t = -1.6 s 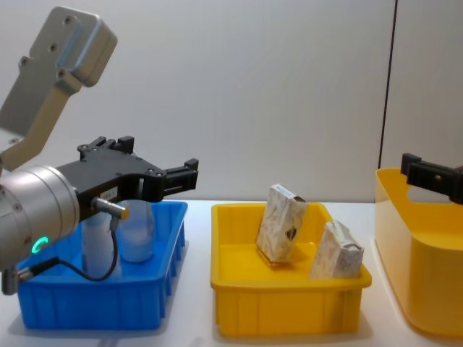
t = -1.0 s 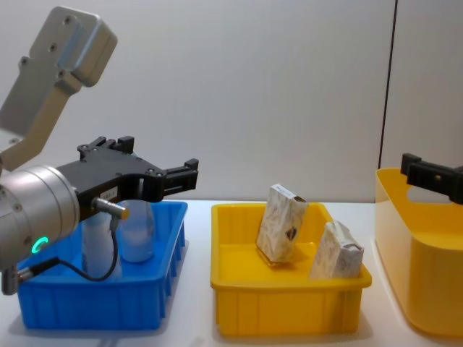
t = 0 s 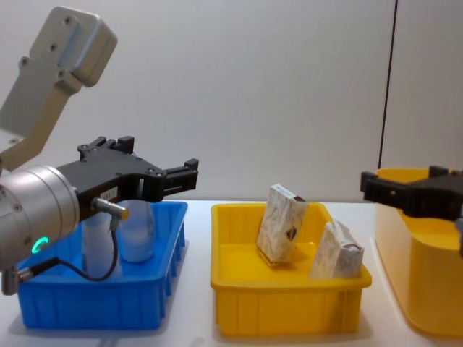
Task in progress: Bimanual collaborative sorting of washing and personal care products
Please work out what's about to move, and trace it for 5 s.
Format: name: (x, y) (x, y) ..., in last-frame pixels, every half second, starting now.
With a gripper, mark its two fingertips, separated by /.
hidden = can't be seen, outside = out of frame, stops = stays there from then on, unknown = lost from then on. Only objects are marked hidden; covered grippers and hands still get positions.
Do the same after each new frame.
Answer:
white marbled carton: (336, 260) (336, 260) (336, 260) (336, 260) (333, 259) (326, 258) (325, 245) (335, 207) (360, 163) (426, 136) (459, 166)
right gripper: (367, 182)/(435, 175) (349, 210)/(417, 206) (331, 234)/(398, 233) (314, 243)/(378, 244) (308, 245)/(358, 245) (314, 249)/(337, 248) (313, 237)/(337, 237) (324, 196)/(348, 195) (349, 147)/(373, 147) (415, 114)/(435, 115) (461, 133)/(462, 134)

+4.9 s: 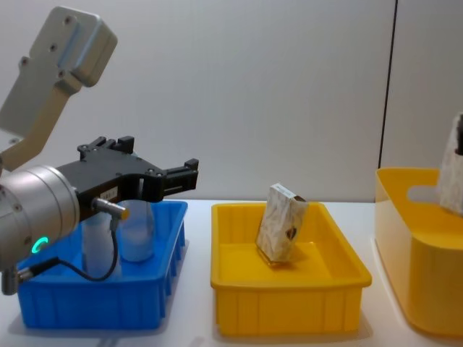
left gripper: (128, 145)/(193, 171) (128, 145)/(193, 171) (128, 145)/(193, 171) (128, 145)/(193, 171) (105, 145)/(173, 170) (69, 156)/(139, 176) (56, 177)/(125, 194) (61, 190)/(126, 204) (78, 199)/(132, 211) (96, 206)/(124, 212) (100, 203)/(120, 207)
right gripper: (462, 132)/(462, 133) (456, 138)/(462, 138) (451, 143)/(462, 143) (443, 142)/(462, 141) (437, 136)/(462, 134) stops

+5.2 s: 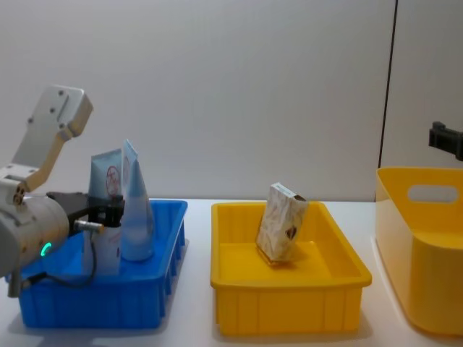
blue and white cleanser tube: (103, 217) (114, 178) (124, 139) (159, 116) (203, 106) (223, 99) (230, 95) stops
left gripper: (100, 201)/(119, 205) (111, 162)/(129, 165) (122, 123)/(140, 126) (158, 100)/(176, 104) (203, 89)/(221, 92) (224, 82)/(241, 85) (232, 79)/(249, 82) stops
right gripper: (435, 134)/(462, 132) (435, 134)/(462, 132) (435, 134)/(462, 132) (435, 134)/(462, 132) (435, 134)/(462, 132) (422, 133)/(462, 128) (396, 134)/(455, 123) (352, 139)/(410, 122) (303, 153)/(352, 132) (268, 162)/(314, 138) (243, 166)/(288, 142)

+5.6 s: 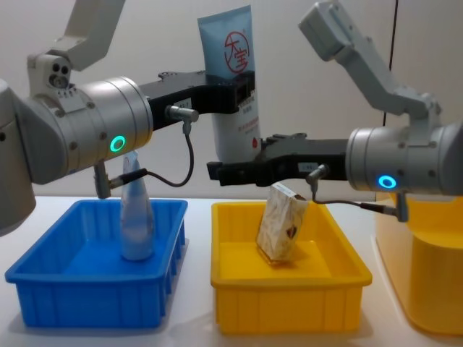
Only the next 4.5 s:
blue and white cleanser tube: (233, 95) (232, 95) (230, 93) (239, 88) (271, 85) (321, 89) (370, 93) (422, 105) (457, 136) (458, 197)
left gripper: (234, 78)/(251, 81) (234, 78)/(252, 81) (224, 77)/(260, 81) (208, 74)/(271, 83) stops
right gripper: (213, 171)/(257, 146) (209, 166)/(236, 150) (205, 163)/(227, 150) (213, 157)/(235, 145) (244, 149)/(267, 139) (291, 148)/(317, 141) (338, 148)/(368, 144) (388, 156)/(420, 154) (436, 184)/(457, 182) (446, 194)/(462, 191)

